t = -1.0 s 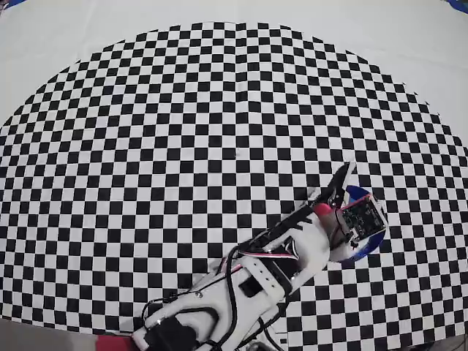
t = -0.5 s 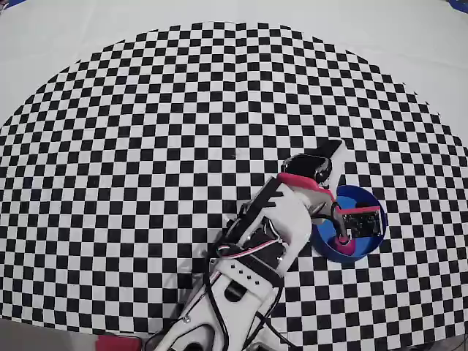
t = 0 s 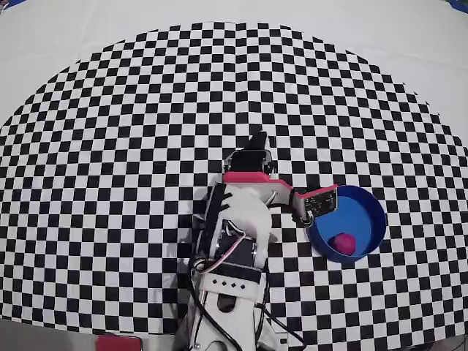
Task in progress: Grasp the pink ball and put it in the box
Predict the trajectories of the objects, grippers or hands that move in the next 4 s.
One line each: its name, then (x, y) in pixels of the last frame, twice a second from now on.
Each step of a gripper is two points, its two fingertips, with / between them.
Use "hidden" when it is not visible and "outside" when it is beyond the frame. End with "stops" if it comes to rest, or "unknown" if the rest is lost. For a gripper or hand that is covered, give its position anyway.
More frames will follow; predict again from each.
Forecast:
gripper: (269, 117)/(269, 117) (232, 144)/(232, 144) (222, 161)/(222, 161) stops

